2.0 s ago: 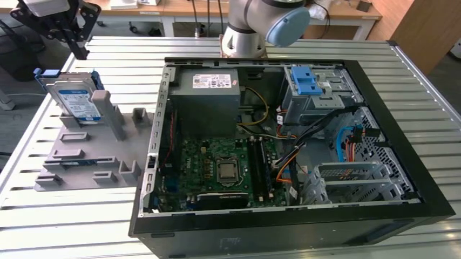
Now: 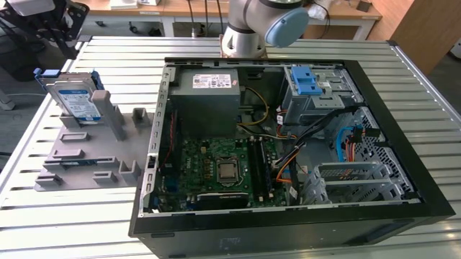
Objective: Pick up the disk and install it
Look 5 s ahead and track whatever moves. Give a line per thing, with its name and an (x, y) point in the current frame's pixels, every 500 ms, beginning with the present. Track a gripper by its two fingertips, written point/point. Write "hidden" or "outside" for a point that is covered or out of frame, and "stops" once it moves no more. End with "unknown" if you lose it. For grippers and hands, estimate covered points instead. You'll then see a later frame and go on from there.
gripper: (74, 57)/(73, 57) (71, 57)/(70, 57) (68, 57)/(67, 57) (65, 57)/(65, 57) (62, 57)/(62, 57) (59, 57)/(59, 57) (56, 57)/(56, 57) (53, 57)/(53, 57) (50, 57)/(49, 57) (46, 57)/(45, 57) (44, 57)/(44, 57)

